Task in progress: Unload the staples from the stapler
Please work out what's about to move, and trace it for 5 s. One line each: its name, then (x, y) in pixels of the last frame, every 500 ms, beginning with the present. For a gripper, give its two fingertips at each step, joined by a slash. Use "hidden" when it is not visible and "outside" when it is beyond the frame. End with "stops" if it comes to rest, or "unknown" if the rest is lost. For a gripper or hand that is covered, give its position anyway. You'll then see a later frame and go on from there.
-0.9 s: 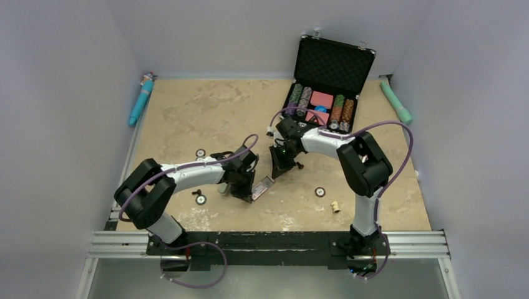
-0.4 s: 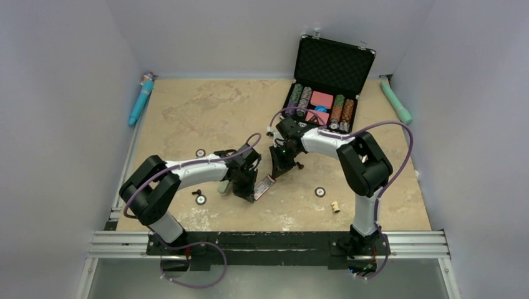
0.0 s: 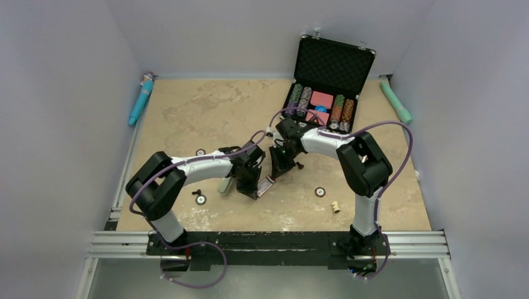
robot's right gripper: (273, 178)/(273, 178) (273, 178)/(273, 178) (276, 178)/(276, 178) (282, 171)/(282, 171) (279, 177)/(279, 177) (276, 180)/(276, 180) (278, 178)/(278, 178) (284, 177)/(285, 177) (277, 184)/(277, 184) (277, 187)/(277, 187) (270, 192)/(270, 192)

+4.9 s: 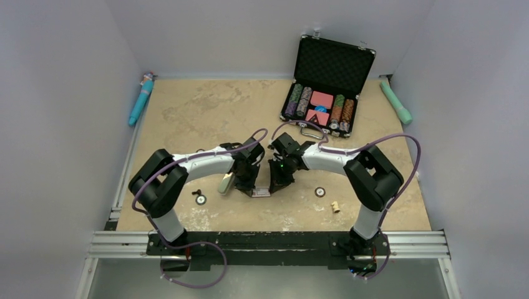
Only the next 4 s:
robot's left gripper: (252, 195)/(252, 195) (251, 195)/(251, 195) (243, 187)/(243, 187) (221, 184)/(221, 184) (217, 185)/(217, 185) (216, 184)/(216, 184) (201, 180)/(225, 186) stops
robot's right gripper: (270, 192)/(270, 192) (271, 193)/(271, 193) (267, 184)/(267, 184) (267, 193)/(267, 193) (266, 194)/(266, 194) (258, 172)/(264, 172) (261, 152)/(283, 150) (293, 141)/(312, 143) (300, 158)/(316, 161)

